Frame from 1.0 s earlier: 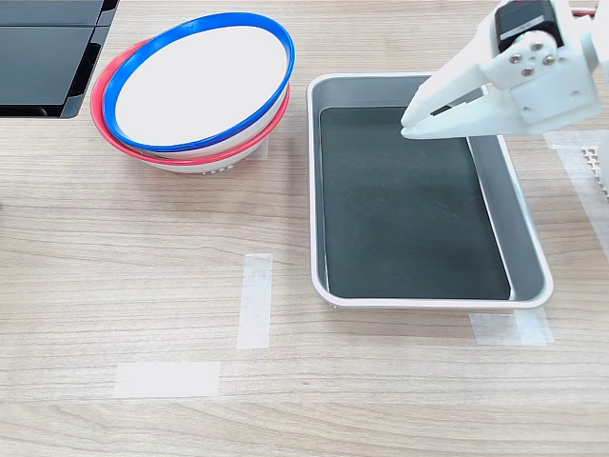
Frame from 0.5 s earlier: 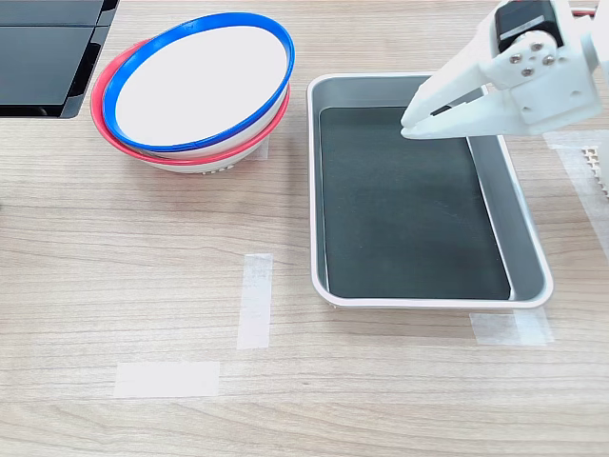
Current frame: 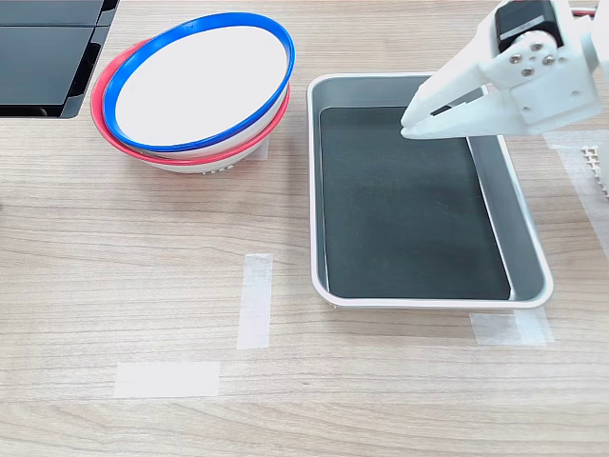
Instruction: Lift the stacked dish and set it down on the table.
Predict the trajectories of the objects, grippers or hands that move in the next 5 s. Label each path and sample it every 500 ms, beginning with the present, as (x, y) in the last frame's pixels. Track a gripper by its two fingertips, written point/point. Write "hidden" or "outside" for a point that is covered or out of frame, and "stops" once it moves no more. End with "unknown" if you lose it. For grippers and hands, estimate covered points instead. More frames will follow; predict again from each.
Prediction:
white bowl with blue rim: (199, 85) (199, 85) (199, 85) (199, 85) (199, 85) (167, 60) (98, 182) (118, 308) (155, 298) (161, 300) (161, 300)
white robot gripper: (402, 123)/(402, 134) (402, 123)/(402, 134) (365, 80)/(391, 100) (268, 46)/(324, 73) (279, 72)/(289, 89) (267, 40)/(280, 63) (228, 131)/(242, 155) (233, 237)/(249, 244) (264, 233)/(279, 239) (250, 209)/(274, 209) (321, 145)/(331, 152)

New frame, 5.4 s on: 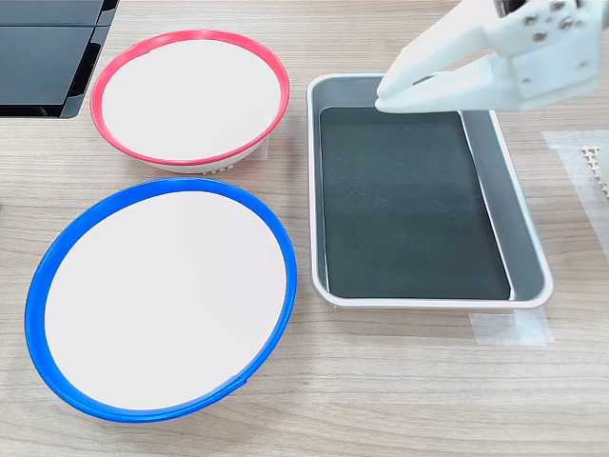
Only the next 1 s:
white robot gripper: (378, 94)/(377, 107) (393, 131)/(393, 141) (402, 152)/(402, 162)

